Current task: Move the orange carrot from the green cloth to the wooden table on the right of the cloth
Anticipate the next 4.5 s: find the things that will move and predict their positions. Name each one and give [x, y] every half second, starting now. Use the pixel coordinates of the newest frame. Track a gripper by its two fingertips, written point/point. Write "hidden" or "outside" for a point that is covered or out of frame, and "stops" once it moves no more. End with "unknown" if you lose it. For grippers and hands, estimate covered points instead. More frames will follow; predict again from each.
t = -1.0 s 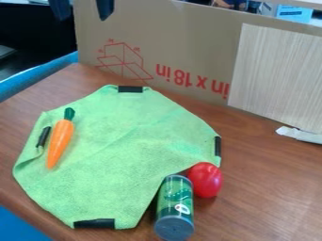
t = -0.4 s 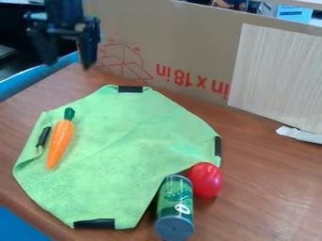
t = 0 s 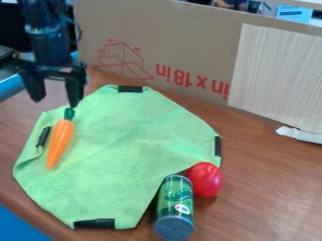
orange toy carrot: [60, 138] [60, 138] [60, 138] [60, 138] [77, 133] [118, 121] [160, 109] [189, 119] [218, 128] [247, 138]
black robot gripper: [38, 102]/[73, 107] [46, 113]/[82, 117] [51, 116]/[87, 119] [44, 130]/[77, 134] [65, 127]/[91, 129] [107, 115]/[132, 115] [148, 104]/[172, 102] [176, 115]/[204, 112] [204, 125]/[236, 122] [232, 135]/[267, 132]

